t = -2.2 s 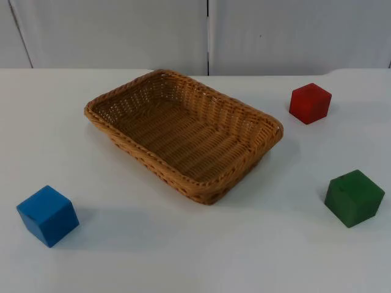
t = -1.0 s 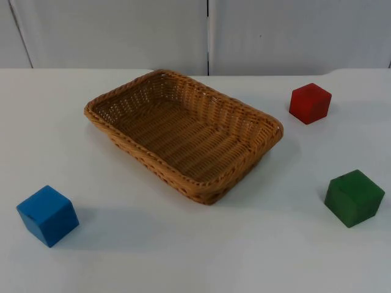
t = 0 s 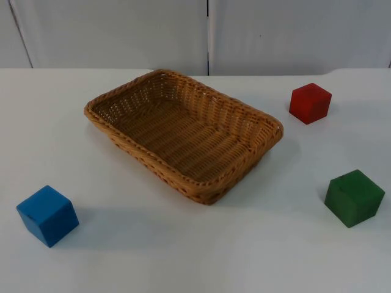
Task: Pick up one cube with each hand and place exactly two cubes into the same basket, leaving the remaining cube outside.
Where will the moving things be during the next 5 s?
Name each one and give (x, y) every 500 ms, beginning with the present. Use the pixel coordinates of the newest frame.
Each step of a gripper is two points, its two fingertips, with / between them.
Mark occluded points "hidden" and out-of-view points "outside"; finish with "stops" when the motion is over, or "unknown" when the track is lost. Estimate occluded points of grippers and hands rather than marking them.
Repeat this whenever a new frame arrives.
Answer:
robot's left gripper: outside outside outside outside outside/(12, 127) outside/(43, 173) outside/(45, 196) (12, 189)/(55, 213) (17, 200)/(59, 223) (20, 206)/(62, 229) (29, 209)/(52, 223)
robot's right gripper: outside outside outside outside (351, 3)/outside (321, 51)/(357, 37) (305, 70)/(337, 57) (292, 86)/(323, 74) (289, 111)/(319, 99) (290, 114)/(318, 103) (295, 112)/(313, 105)

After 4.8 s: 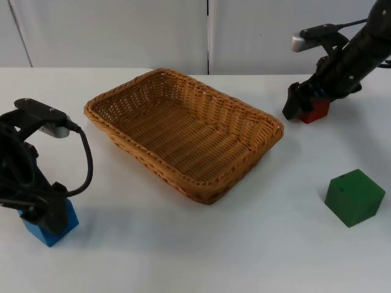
blue cube: (48, 216) (41, 212) (34, 188) (28, 161) (25, 134) (34, 110) (49, 93) (82, 86) (105, 91) (125, 98) (142, 107)
red cube: (310, 103) (311, 101) (324, 27) (333, 12) (335, 0) (314, 3) (283, 21) (251, 65) (237, 88) (227, 105) (219, 122)
robot's left gripper: (23, 206)/(58, 226) (29, 209)/(52, 222) (21, 188)/(47, 199) (2, 138)/(32, 149) (7, 135)/(37, 144) (16, 109)/(47, 115) (37, 94)/(66, 98) (72, 89)/(98, 93) (112, 77)/(135, 80) (132, 90)/(153, 94) (132, 108)/(153, 113)
robot's right gripper: (290, 114)/(318, 103) (296, 110)/(312, 104) (308, 39)/(325, 32) outside (322, 0)/outside (294, 11)/(313, 5) (265, 42)/(283, 36) (233, 87)/(250, 77) (223, 79)/(242, 69) (209, 106)/(227, 98) (202, 133)/(220, 126)

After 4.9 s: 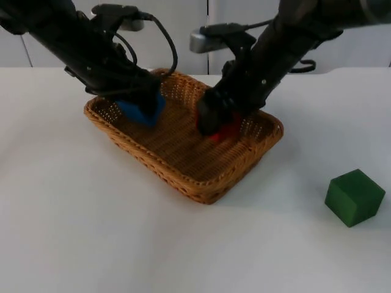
blue cube: (141, 104) (143, 118) (145, 125) (148, 126) (154, 125) stops
red cube: (219, 120) (219, 133) (217, 140) stops
robot's left gripper: (131, 102)/(152, 107) (135, 123)/(155, 127) (136, 123)/(156, 128) (136, 127)/(160, 132) (131, 85)/(164, 91) (121, 25)/(157, 33) outside/(153, 0) outside/(144, 1) (95, 4)/(136, 13) outside/(113, 6) outside
robot's right gripper: (203, 128)/(221, 121) (202, 143)/(220, 136) (201, 149)/(222, 140) (201, 145)/(221, 136) (196, 102)/(221, 92) (202, 26)/(229, 16) outside (221, 12)/(251, 2) (258, 55)/(289, 41) (289, 62)/(321, 47) (333, 66)/(366, 48)

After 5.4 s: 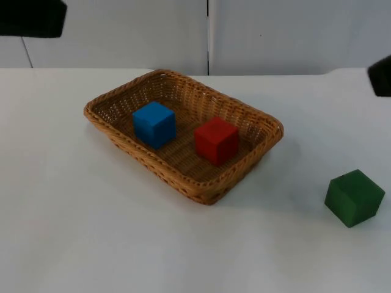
robot's left gripper: outside/(47, 15) outside outside outside outside outside outside outside outside stops

